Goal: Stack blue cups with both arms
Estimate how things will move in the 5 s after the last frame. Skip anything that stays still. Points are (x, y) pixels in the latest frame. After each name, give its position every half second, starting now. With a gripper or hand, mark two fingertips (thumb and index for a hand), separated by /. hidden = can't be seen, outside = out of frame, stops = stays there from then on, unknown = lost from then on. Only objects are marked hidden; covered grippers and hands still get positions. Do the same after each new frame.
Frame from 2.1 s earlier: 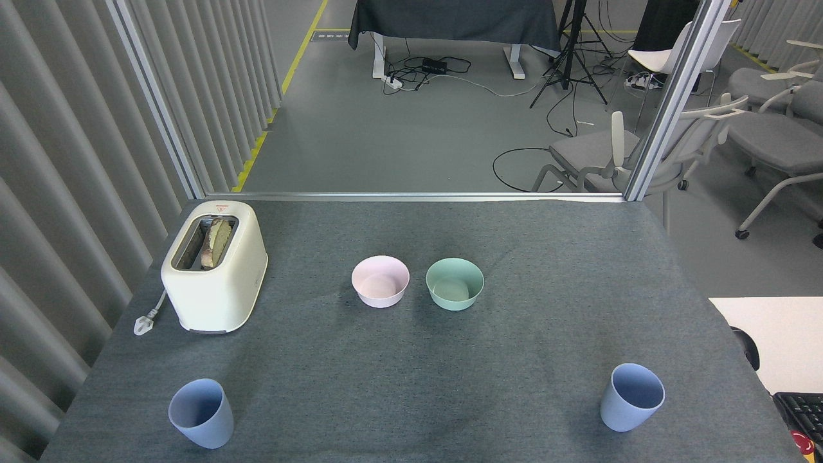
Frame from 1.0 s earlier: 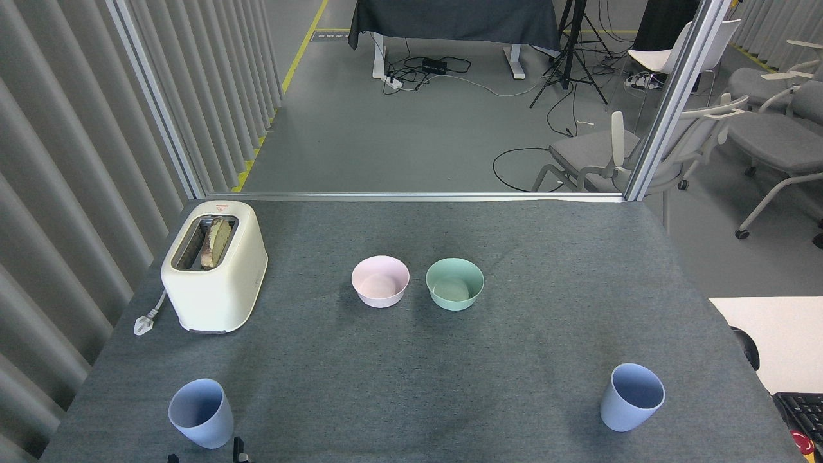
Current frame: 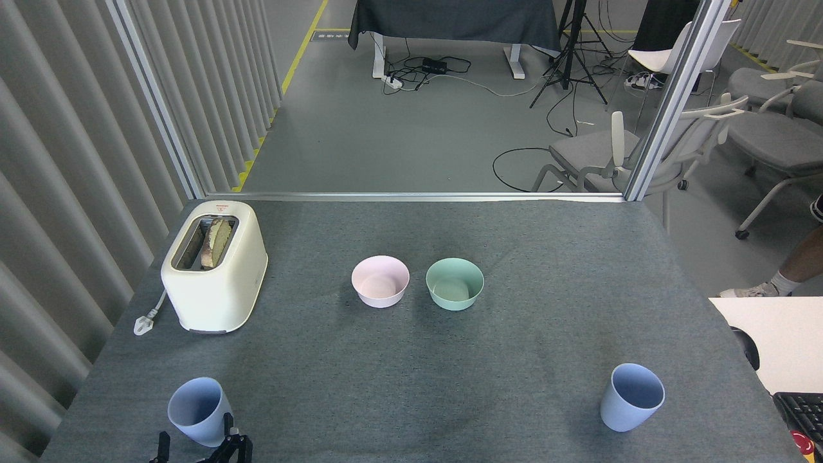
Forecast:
blue cup: (201, 412) (201, 409) (200, 406) (272, 383) (394, 409) (400, 415) (394, 415) stops
human hand: outside (818, 123)/(805, 139) (818, 122)/(806, 135) (820, 130)/(808, 142) (812, 121)/(796, 132) (815, 131)/(802, 143) (809, 132)/(794, 144) (798, 132)/(781, 141) (773, 132)/(762, 146) (775, 131)/(762, 148) (796, 127)/(780, 139)
robot's left gripper: (160, 434)/(219, 414) (166, 422)/(224, 403) (177, 404)/(216, 392) (240, 375)/(273, 372) (378, 394)/(409, 406) (386, 399)/(419, 413) (371, 403)/(421, 424) (340, 423)/(393, 438) outside outside outside
robot's right gripper: outside outside outside outside outside outside outside outside outside outside (672, 425)/(615, 423)

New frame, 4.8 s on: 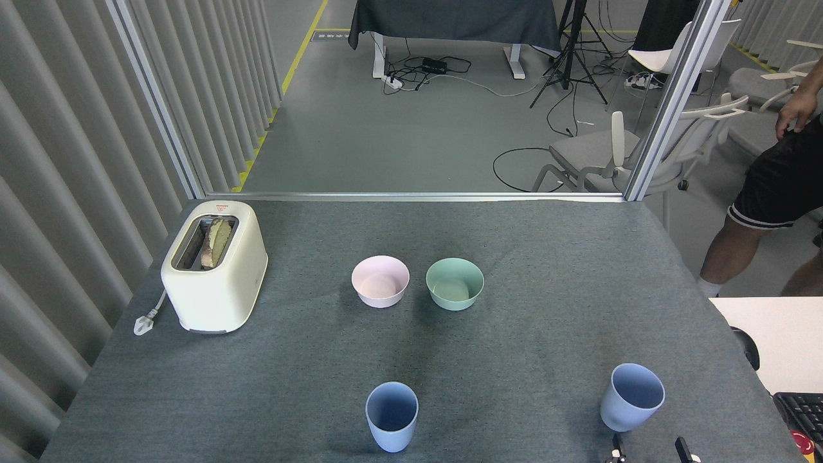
blue cup: (631, 396) (631, 396) (630, 395) (628, 380) (458, 321) (403, 354) (395, 371) (394, 379) (391, 395) stops
human hand: (795, 130)/(781, 141) (797, 124)/(778, 136) (795, 125)/(778, 136) (807, 132)/(786, 144) (811, 135)/(790, 145) (814, 135)/(793, 145) (811, 134)/(789, 144) (807, 132)/(785, 143) stops
robot's right gripper: (681, 438)/(622, 435) (668, 412)/(612, 410) (652, 394)/(604, 393) (640, 380)/(608, 379) (471, 296)/(438, 306) (413, 351)/(378, 367) (411, 364)/(376, 380) (411, 371)/(375, 388) (421, 376)/(366, 401) (427, 342)/(368, 364) (595, 420)/(537, 423)

